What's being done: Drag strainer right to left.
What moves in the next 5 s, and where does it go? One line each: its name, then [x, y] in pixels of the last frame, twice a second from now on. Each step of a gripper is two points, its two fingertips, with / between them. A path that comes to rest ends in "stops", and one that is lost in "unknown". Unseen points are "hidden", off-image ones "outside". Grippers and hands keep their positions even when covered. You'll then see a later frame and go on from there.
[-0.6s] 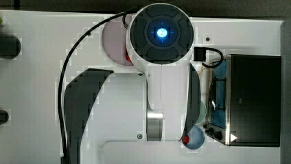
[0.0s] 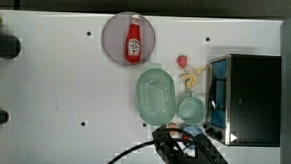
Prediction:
green oval strainer: [156, 97] [156, 97] [156, 97] [156, 97] [155, 96] [146, 97] [130, 99] [113, 102] [98, 102] [91, 97] [78, 94]
gripper: [184, 163]/[163, 134] [168, 115]/[153, 93] [159, 112]/[151, 92] [154, 104]/[151, 86] [146, 104]/[143, 86] [134, 105]/[132, 87] [115, 107]/[114, 89] [97, 109]/[97, 91] [85, 108]/[86, 90] [75, 102]/[77, 84] [64, 100]/[65, 82]

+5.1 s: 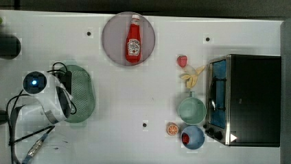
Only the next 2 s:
green oval strainer: [75, 94] [64, 98] [63, 98] stops
gripper: [61, 100]/[62, 82] [51, 107]/[52, 88] [54, 108]/[53, 91] [78, 87]/[71, 66] [163, 72]/[150, 41]

